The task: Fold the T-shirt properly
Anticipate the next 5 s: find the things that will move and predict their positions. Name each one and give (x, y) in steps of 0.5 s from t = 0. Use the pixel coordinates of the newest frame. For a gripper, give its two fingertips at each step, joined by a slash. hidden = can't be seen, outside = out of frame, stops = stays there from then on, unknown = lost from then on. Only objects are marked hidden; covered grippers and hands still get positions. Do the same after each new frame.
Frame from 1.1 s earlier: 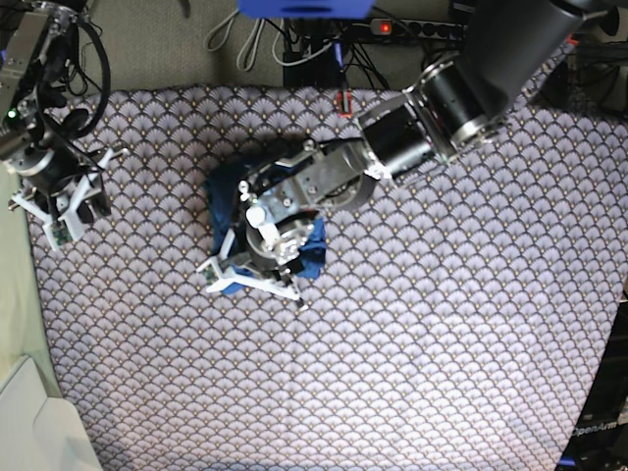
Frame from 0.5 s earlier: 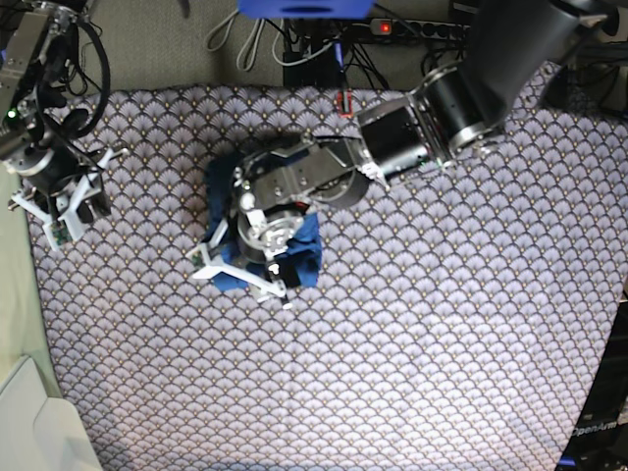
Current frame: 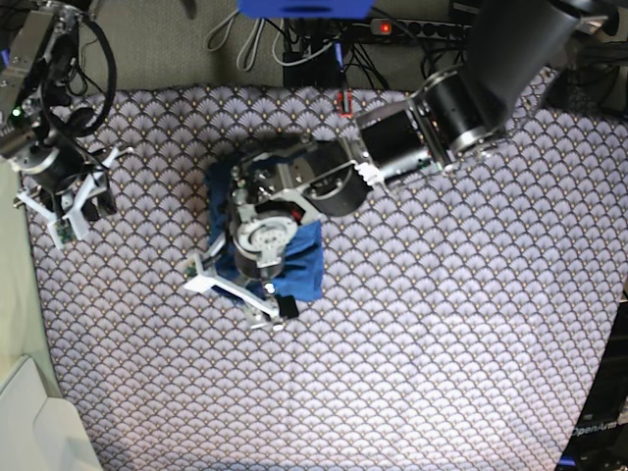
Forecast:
robot's left gripper: (263, 316)/(251, 269) (289, 343)/(269, 297) (316, 363)/(285, 320) (430, 386)/(386, 363) (590, 226)/(590, 226) (623, 103)/(622, 102) (603, 119)/(603, 119) (572, 103)/(572, 103) (535, 80)/(535, 80) outside outside
robot's right gripper: (114, 209)/(100, 215) (113, 209)/(99, 215) (113, 208)/(98, 214) (110, 207)/(96, 213) (181, 206)/(180, 207) (272, 190)/(271, 191) (264, 170)/(263, 171) (219, 159)/(218, 160) (108, 78)/(106, 79) outside outside

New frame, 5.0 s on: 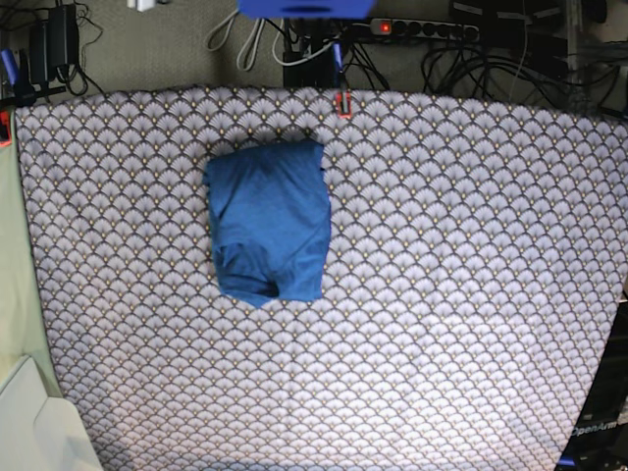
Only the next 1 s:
robot's left gripper: outside (430, 6)/(430, 6) (418, 26)/(418, 26)
robot's right gripper: outside (175, 9)/(173, 9) (164, 25)/(163, 25)

